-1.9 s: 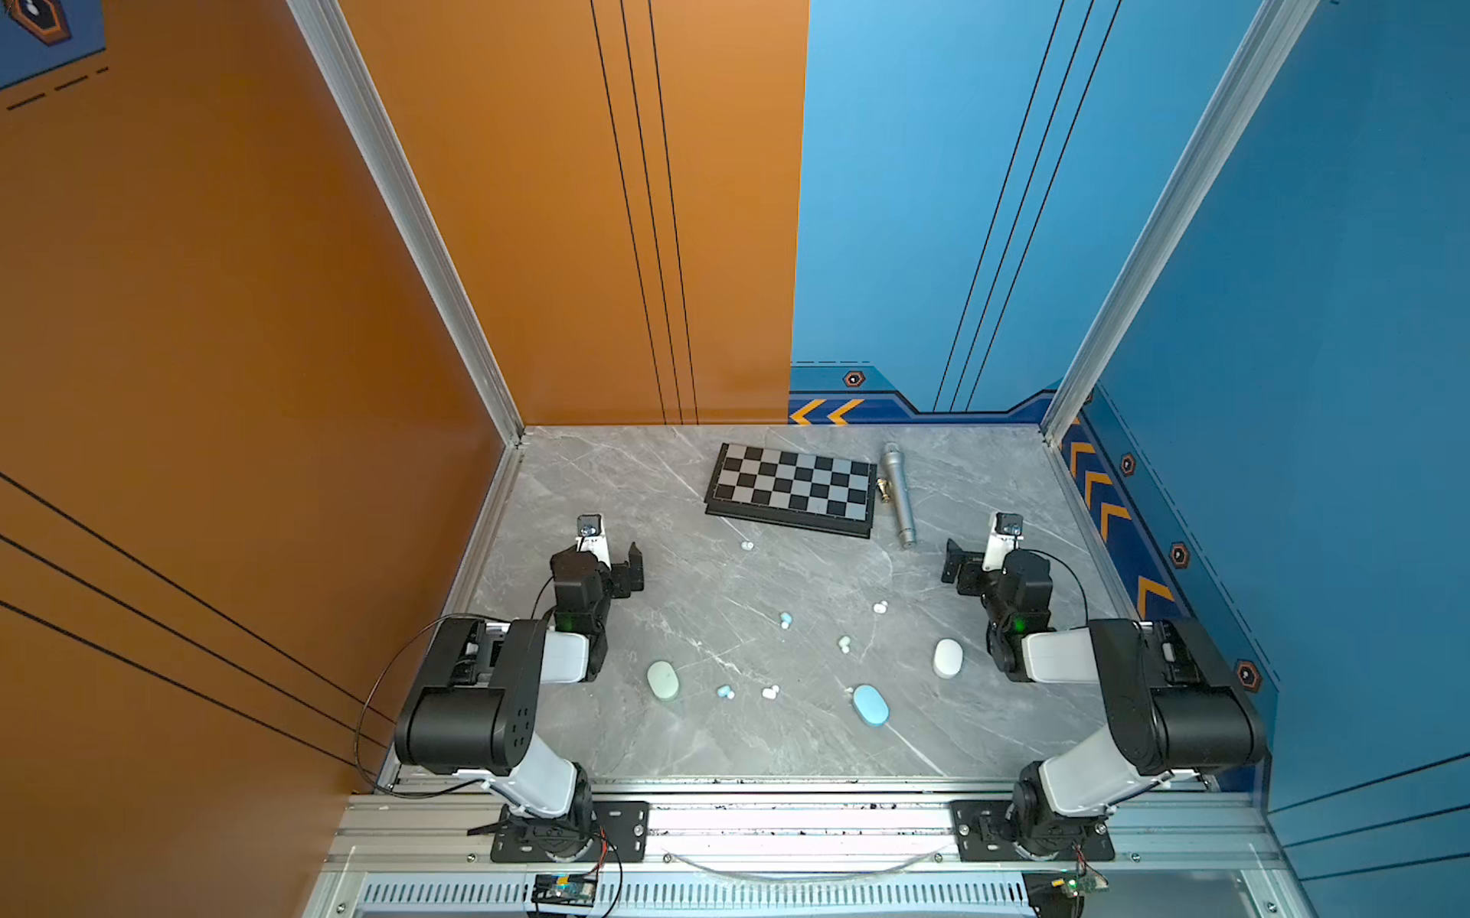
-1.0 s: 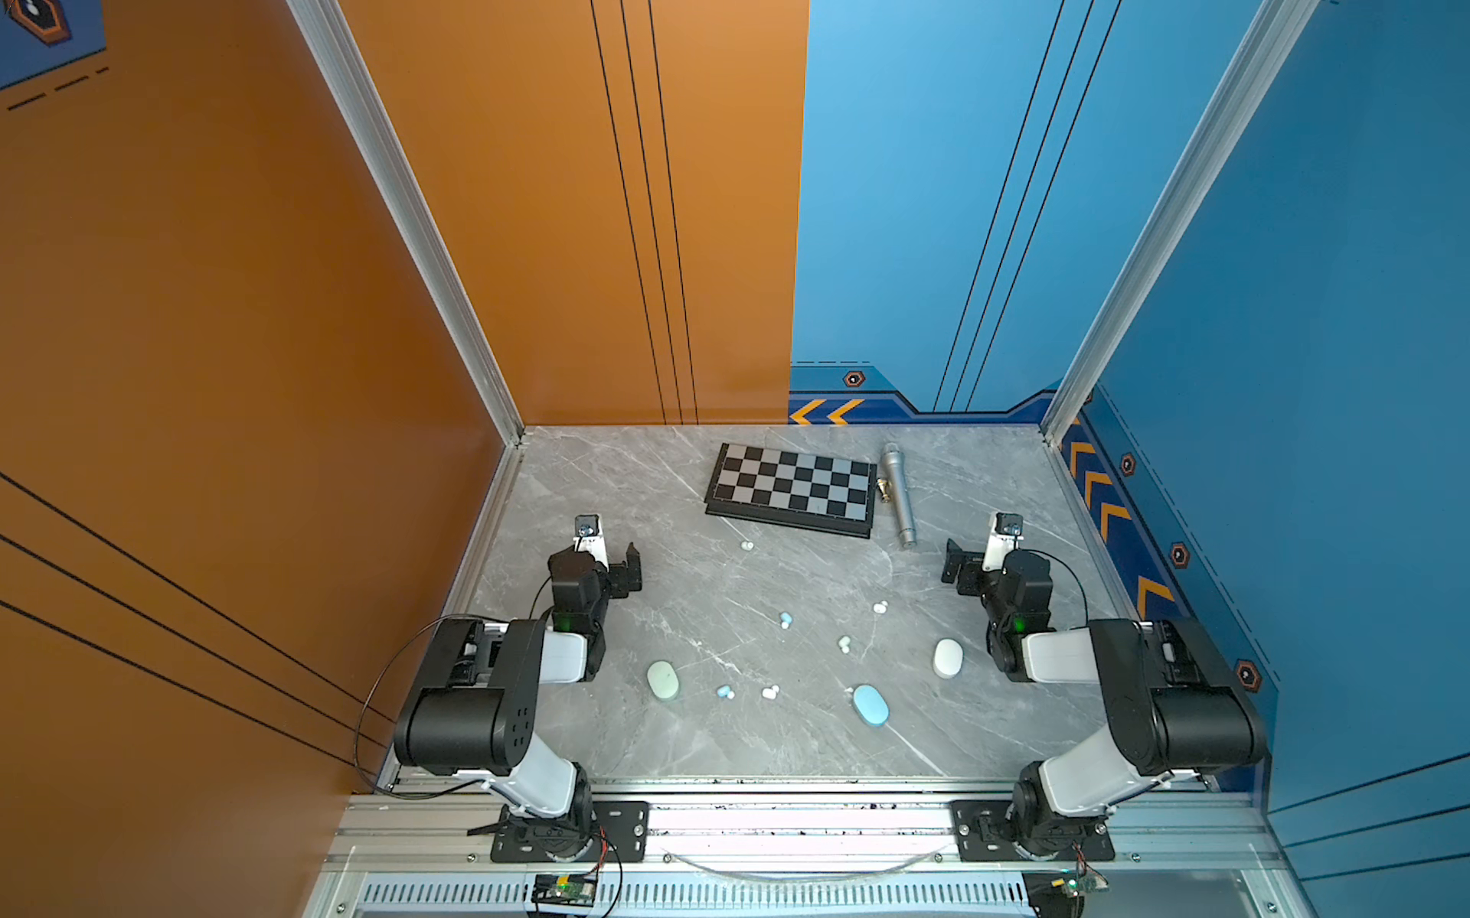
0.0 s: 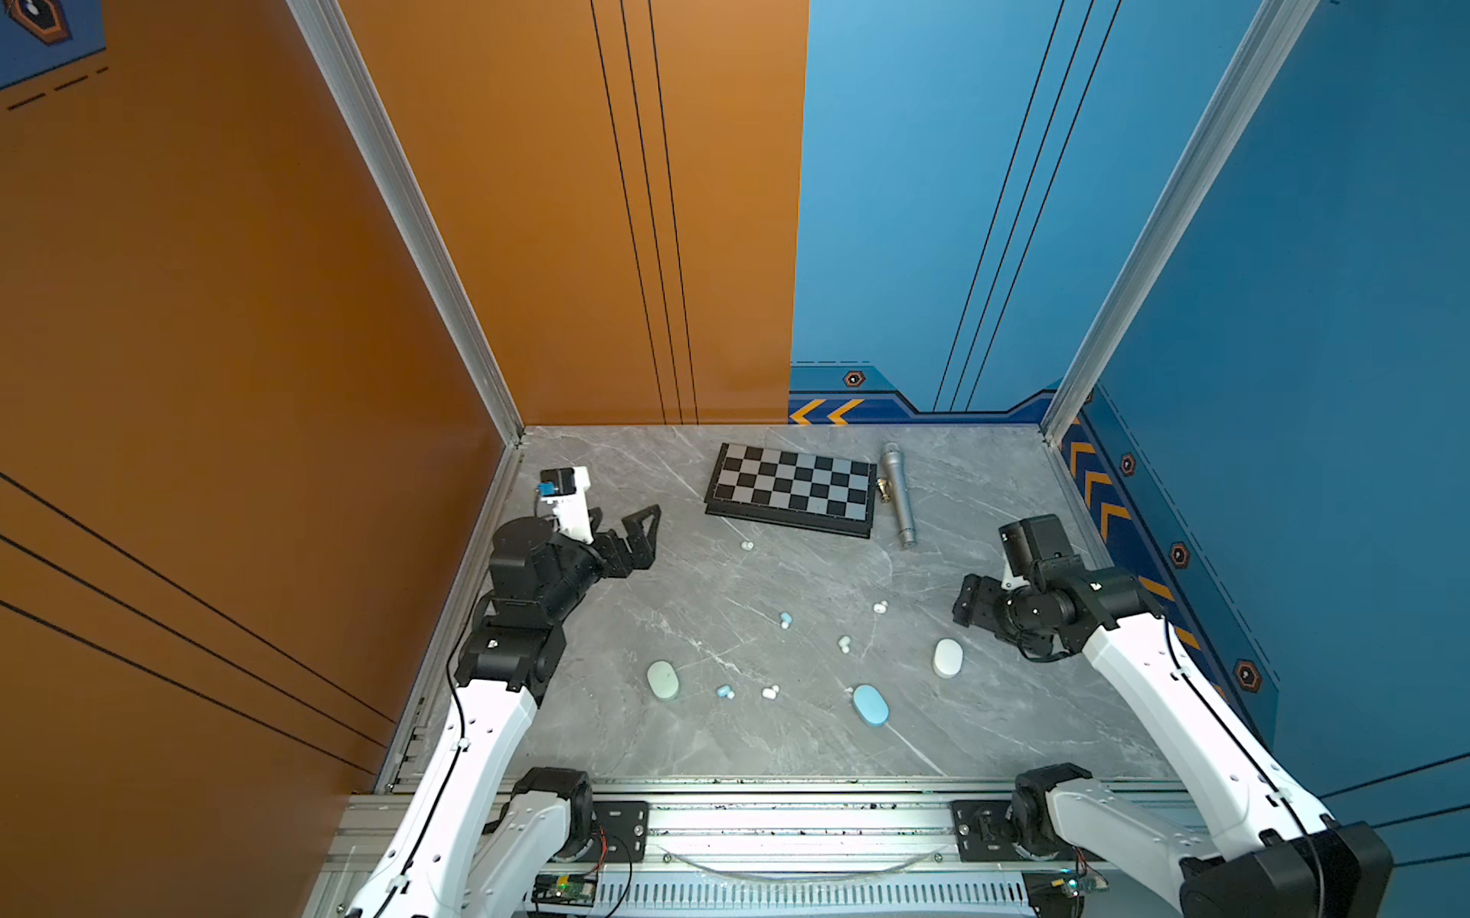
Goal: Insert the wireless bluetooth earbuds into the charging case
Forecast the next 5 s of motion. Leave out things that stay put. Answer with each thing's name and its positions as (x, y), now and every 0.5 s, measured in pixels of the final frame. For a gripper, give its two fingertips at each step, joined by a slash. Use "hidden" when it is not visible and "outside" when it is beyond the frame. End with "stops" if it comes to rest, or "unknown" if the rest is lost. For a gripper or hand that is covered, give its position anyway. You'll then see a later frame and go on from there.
white charging case: (946, 659) (946, 659) (946, 659) hidden hidden (860, 571) (843, 553) (833, 551) (829, 550) (825, 542) (831, 530)
robot's left gripper: (604, 511)/(659, 510) (701, 545)/(752, 581) (706, 550)/(756, 586) (704, 551)/(755, 587) (710, 543)/(764, 566) (748, 554)/(791, 551) (788, 571)/(827, 566) (806, 571)/(836, 565) (818, 568)/(843, 563) (822, 548)/(846, 542) (814, 540)/(843, 532)
robot's right gripper: (956, 609)/(1007, 630) (947, 671)/(999, 685) (934, 668)/(973, 678) (932, 663)/(960, 668) (910, 633)/(932, 630) (856, 591)/(874, 575) (838, 574)/(856, 557) (829, 579)/(846, 561) (828, 579)/(845, 560) (821, 565)/(840, 550) (828, 548)/(849, 537)

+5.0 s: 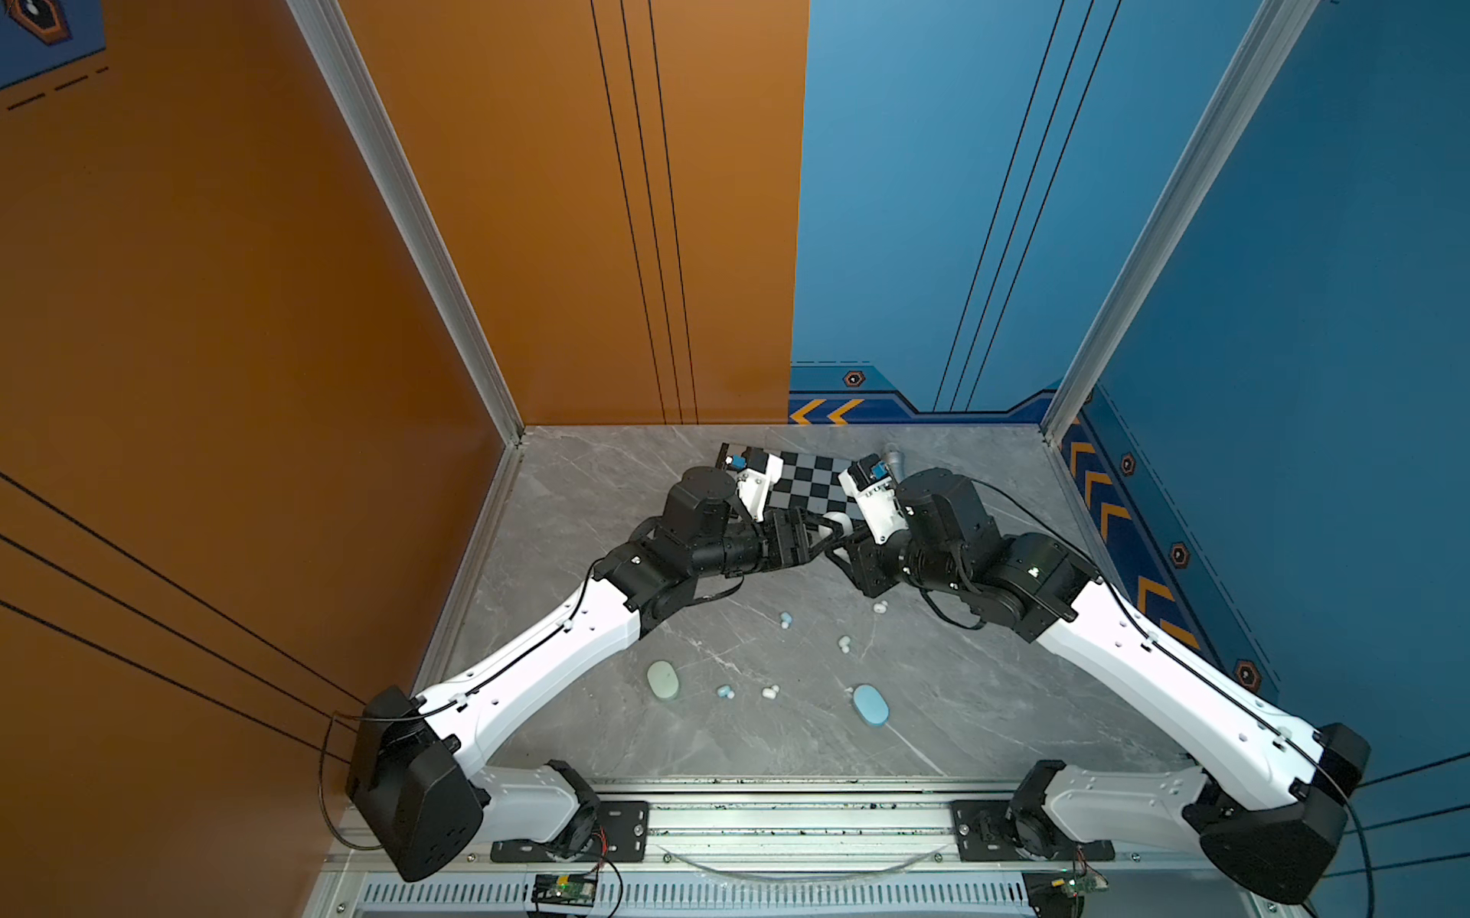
white charging case: (831, 530) (834, 528) (835, 533) (843, 559) (910, 635) (931, 659) (921, 647) stops
robot's left gripper: (814, 540)/(843, 532) (823, 535)/(842, 530) (831, 534)/(842, 531) (814, 546)/(825, 544) (903, 632)/(915, 635) (939, 648)/(950, 652) (913, 638)/(933, 641) (882, 608)/(915, 620) (861, 605)/(888, 652) (860, 602)/(887, 655) (847, 601)/(875, 653)
robot's right gripper: (828, 548)/(849, 537) (826, 546)/(847, 537) (828, 545)/(849, 537) (864, 512)/(903, 511) (951, 533)/(994, 561) (990, 578)/(1028, 619) (989, 591)/(1028, 633) (957, 607)/(1004, 639) (922, 618)/(970, 637) (917, 624)/(958, 649) (906, 635)/(939, 658)

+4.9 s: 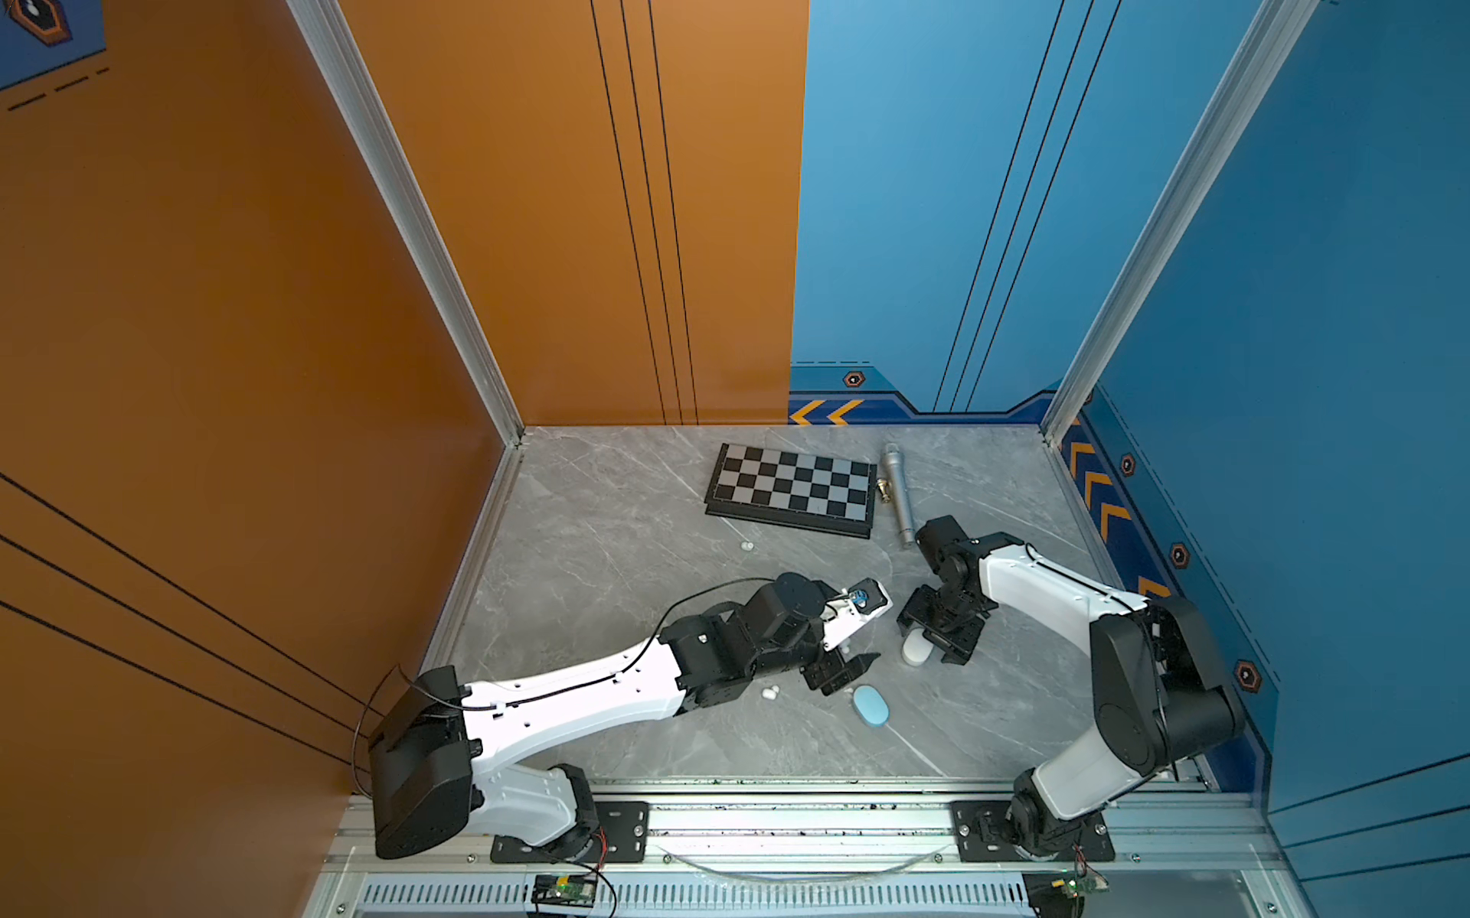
white charging case: (916, 647) (921, 647) (921, 615) (912, 570) (907, 552) (904, 546) (901, 543) (888, 542) (852, 551) (823, 578) (808, 606)
robot's left gripper: (848, 601)/(876, 653) (842, 589)/(872, 638) (822, 557)/(862, 587) (846, 554)/(881, 568) (877, 550)/(911, 565) (884, 547)/(914, 559) (896, 548)/(907, 552) (893, 546)/(904, 550) (847, 541)/(858, 540) (804, 604)/(814, 599) (802, 617)/(810, 611)
robot's right gripper: (906, 635)/(942, 659) (911, 641)/(933, 656) (914, 616)/(931, 633) (905, 552)/(914, 575) (903, 535)/(908, 560) (898, 532)/(902, 557) (895, 527)/(899, 553) (899, 513)/(905, 556) (889, 541)/(918, 552) (870, 603)/(886, 575) (830, 627)/(842, 590)

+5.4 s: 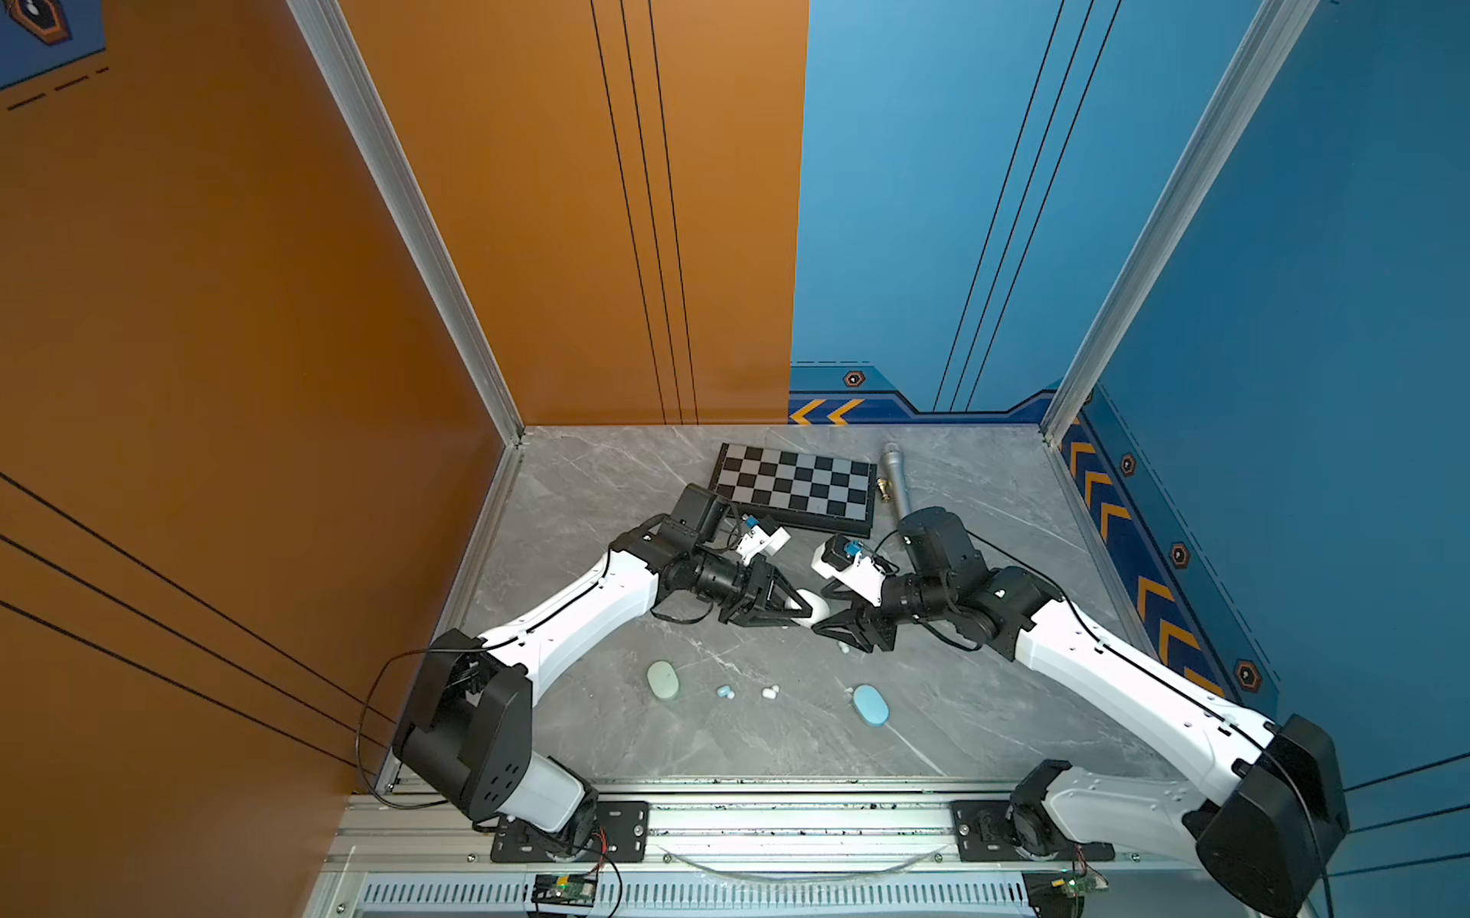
robot's left gripper: (801, 619)/(810, 613) (799, 620)/(808, 614) (795, 623)/(807, 614) (759, 596)/(777, 612) (768, 612)/(782, 654) (784, 609)/(793, 647) (794, 613)/(800, 645) stops
robot's right gripper: (814, 628)/(822, 595) (805, 624)/(811, 600) (803, 624)/(808, 600) (808, 616)/(813, 593) (814, 636)/(817, 612) (818, 642)/(819, 617) (812, 649)/(813, 624) (808, 646)/(810, 621) (808, 642)/(810, 620) (811, 629)/(813, 608) (815, 591)/(822, 570)

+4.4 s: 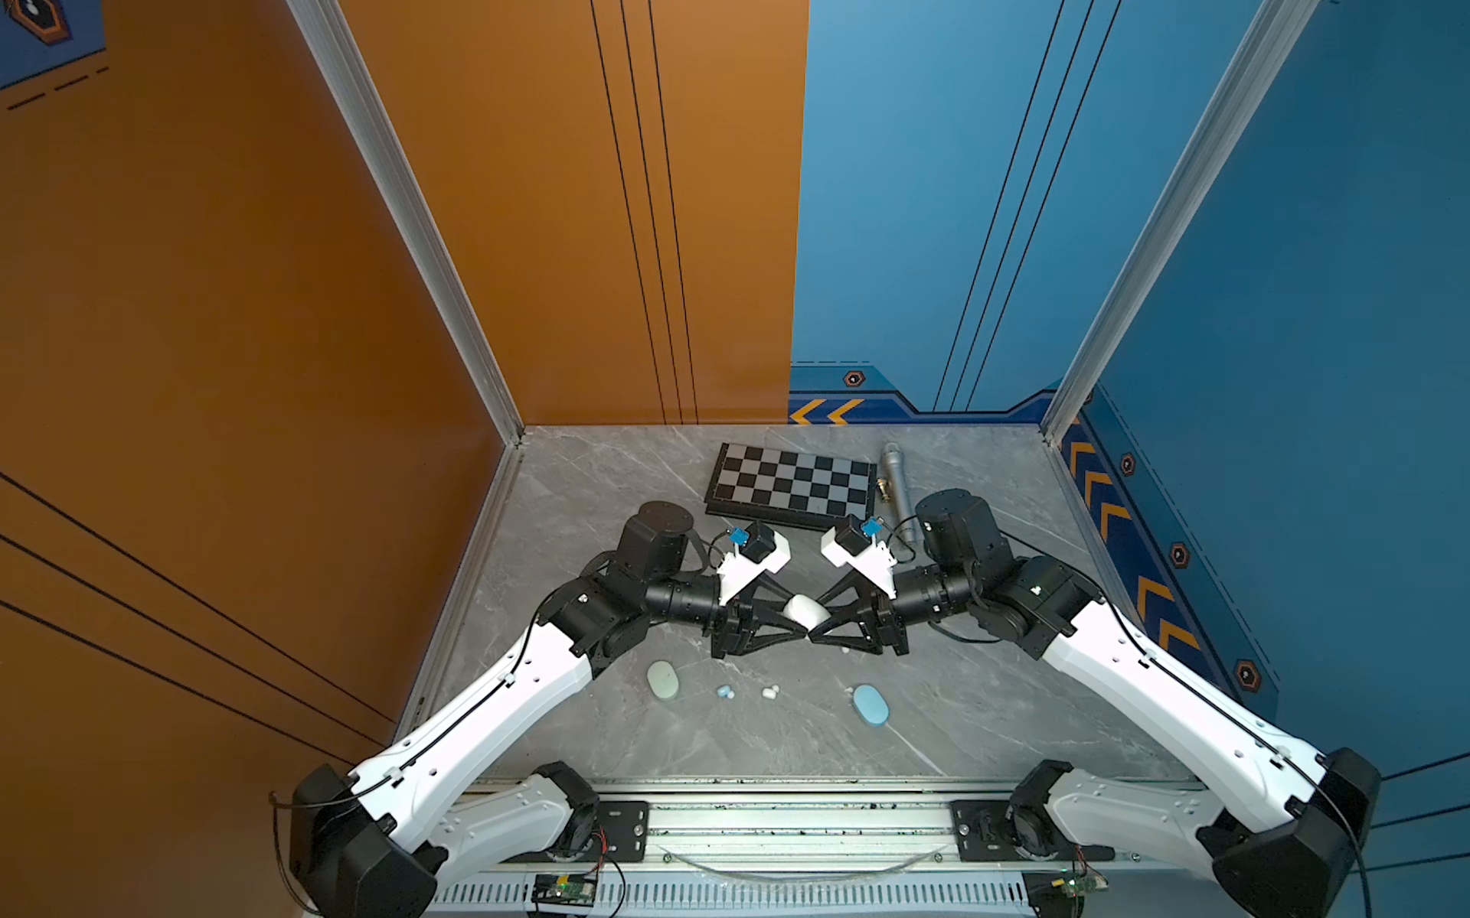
white charging case: (806, 613) (809, 603) (812, 590) (814, 580) (817, 577) (819, 574) (815, 580) (805, 575) (766, 571) (769, 627) (772, 629)
robot's left gripper: (802, 609)/(805, 635) (801, 613)/(805, 637) (801, 587)/(806, 610) (802, 580)/(808, 604) (774, 544)/(792, 588) (798, 545)/(813, 584) (810, 547)/(816, 563) (806, 547)/(808, 553) (750, 564)/(754, 567) (756, 611)/(759, 615) (760, 614)/(764, 618)
robot's right gripper: (811, 630)/(813, 610) (816, 592)/(822, 570) (820, 583)/(824, 573) (826, 569)/(828, 566) (839, 554)/(841, 550) (831, 561)/(833, 557) (830, 568)/(832, 564) (833, 570)/(846, 549) (886, 550)/(912, 543) (875, 616)/(887, 595) (872, 610)/(878, 590)

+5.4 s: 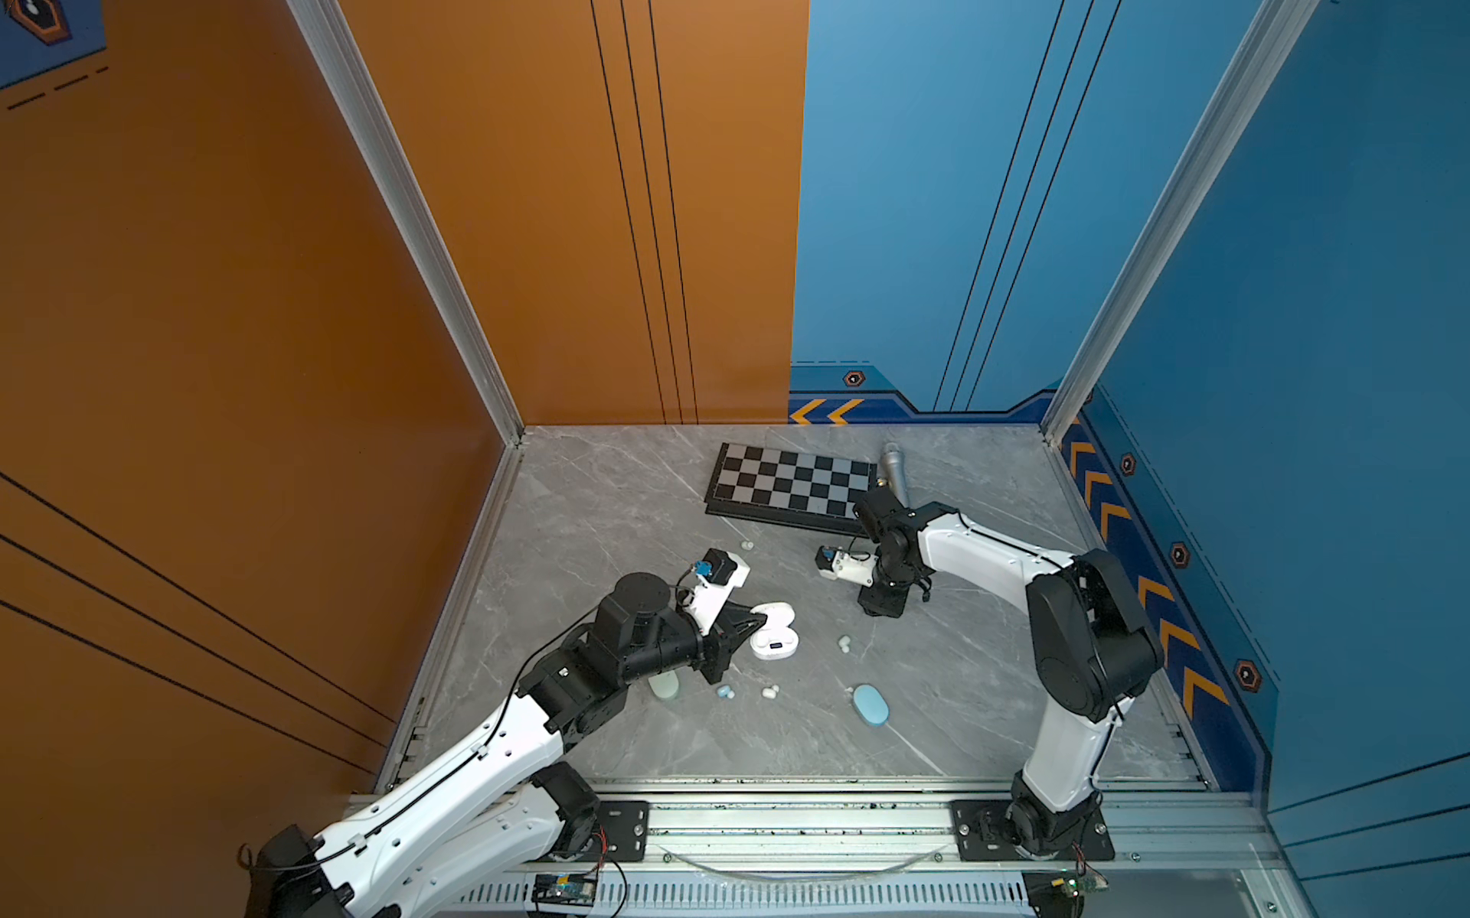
white charging case: (774, 631) (774, 631) (774, 625) (772, 610) (776, 598) (786, 593) (793, 589) (795, 586) (795, 585) (797, 581) (744, 565)
white earbud: hidden hidden hidden hidden (843, 562) (822, 572) (804, 581) (798, 585) (795, 587) (799, 585) (747, 569)
robot's left gripper: (762, 616)/(765, 619) (762, 616)/(766, 619) (762, 615)/(765, 619) (757, 598)/(761, 602) (766, 584)/(770, 588) (773, 578)/(777, 581) (782, 575)/(786, 579) (784, 571)/(788, 575) (783, 571)/(787, 574) (786, 566)/(790, 569) (725, 552)/(729, 555)
robot's right gripper: (870, 613)/(876, 595) (873, 613)/(879, 594) (875, 612)/(879, 602) (877, 586)/(882, 581) (863, 554)/(868, 552) (820, 574)/(824, 574) (804, 579)/(808, 578) (800, 583)/(805, 582) (796, 580)/(808, 577) (802, 568)/(817, 565) (836, 541)/(849, 543)

